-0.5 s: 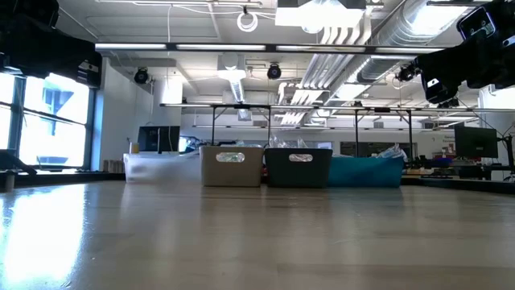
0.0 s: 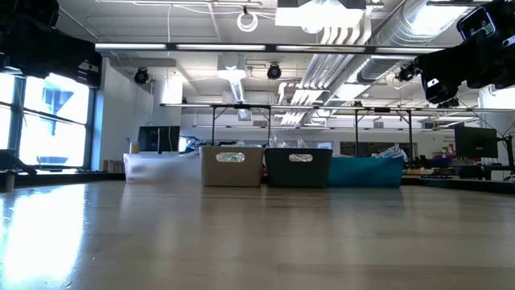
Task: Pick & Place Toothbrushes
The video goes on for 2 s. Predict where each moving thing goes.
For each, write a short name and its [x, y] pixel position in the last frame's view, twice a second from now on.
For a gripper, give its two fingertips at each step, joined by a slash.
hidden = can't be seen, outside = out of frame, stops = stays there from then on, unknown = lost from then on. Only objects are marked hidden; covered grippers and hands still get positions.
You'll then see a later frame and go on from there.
robot's left gripper: [92, 55]/[92, 55] [80, 50]/[80, 50] stops

